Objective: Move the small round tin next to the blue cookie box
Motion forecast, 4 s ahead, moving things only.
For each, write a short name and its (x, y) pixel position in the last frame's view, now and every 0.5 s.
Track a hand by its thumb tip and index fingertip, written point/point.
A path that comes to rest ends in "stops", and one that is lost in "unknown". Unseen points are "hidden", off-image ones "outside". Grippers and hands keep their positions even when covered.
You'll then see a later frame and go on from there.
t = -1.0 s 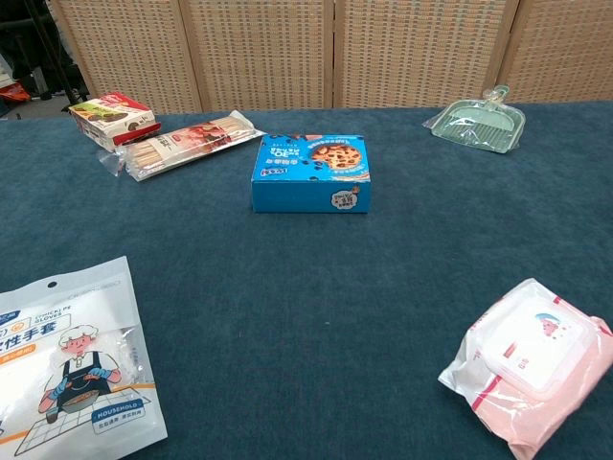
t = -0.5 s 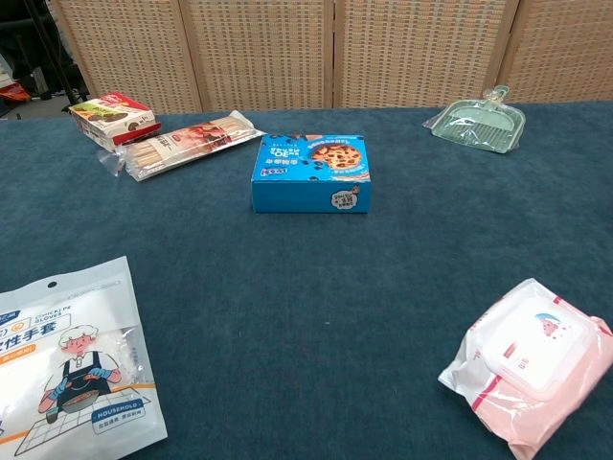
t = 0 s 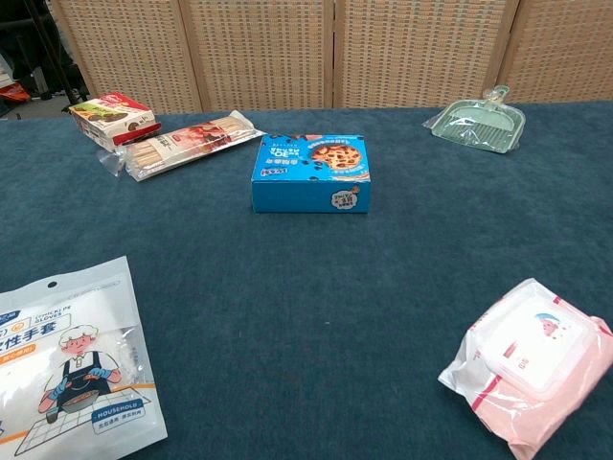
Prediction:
small round gold tin: hidden hidden hidden hidden (554, 161) (449, 158) (408, 174) (399, 177) (399, 177)
five-fingered robot hand: outside outside outside outside (565, 185)/(532, 137) (457, 178)/(435, 136) (416, 184)/(390, 128) (403, 164)/(374, 103) outside

